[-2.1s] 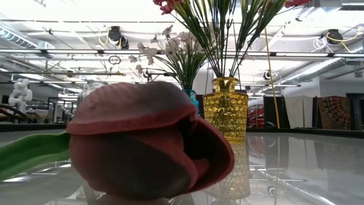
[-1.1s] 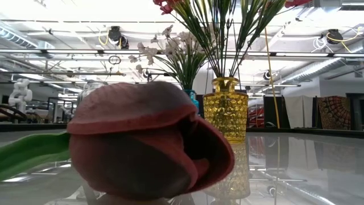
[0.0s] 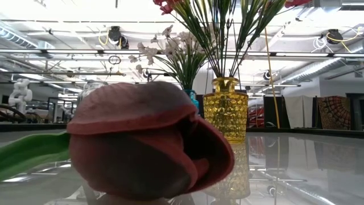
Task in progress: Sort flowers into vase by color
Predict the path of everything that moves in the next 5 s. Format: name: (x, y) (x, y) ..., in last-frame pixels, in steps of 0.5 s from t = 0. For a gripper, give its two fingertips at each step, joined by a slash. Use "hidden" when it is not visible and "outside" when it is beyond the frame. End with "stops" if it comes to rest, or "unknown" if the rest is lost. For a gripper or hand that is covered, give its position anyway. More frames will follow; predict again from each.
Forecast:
red tulip with green leaves: (117, 4) (129, 18) (119, 31) (111, 35) (109, 38) (109, 40) (115, 45) (119, 49) stops
robot's left gripper: outside outside outside (121, 1)/(121, 1) (118, 11)/(118, 11) (118, 20)/(118, 20) (119, 29)/(119, 25) (103, 43)/(102, 35) (85, 18)/(81, 4) outside outside

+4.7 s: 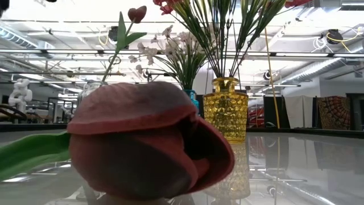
red tulip with green leaves: (134, 142) (134, 142) (134, 142) (137, 141) (152, 137) hidden hidden hidden hidden hidden hidden
robot's left gripper: outside outside (82, 74)/(39, 70) (102, 120)/(72, 133) (100, 143)/(85, 147) (58, 67)/(54, 66) outside outside outside outside outside

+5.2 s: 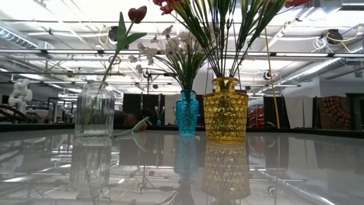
red tulip with green leaves: hidden hidden hidden hidden hidden hidden hidden (90, 20) (104, 32) (109, 35) (111, 40)
robot's left gripper: outside outside outside outside outside outside outside outside outside outside (138, 7)/(138, 6)

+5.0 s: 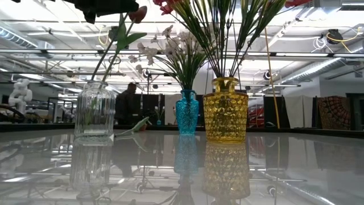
red tulip with green leaves: (111, 40) (116, 41) (119, 42) (121, 42) (120, 44) stops
robot's left gripper: (138, 7)/(138, 6) (139, 9)/(139, 8) (140, 14)/(141, 14) (138, 26)/(139, 24) (124, 35)/(124, 33) (100, 22)/(97, 17) (101, 60)/(106, 58) (95, 94)/(102, 94) (108, 107)/(115, 104) (123, 116)/(130, 113) (130, 124)/(140, 121)

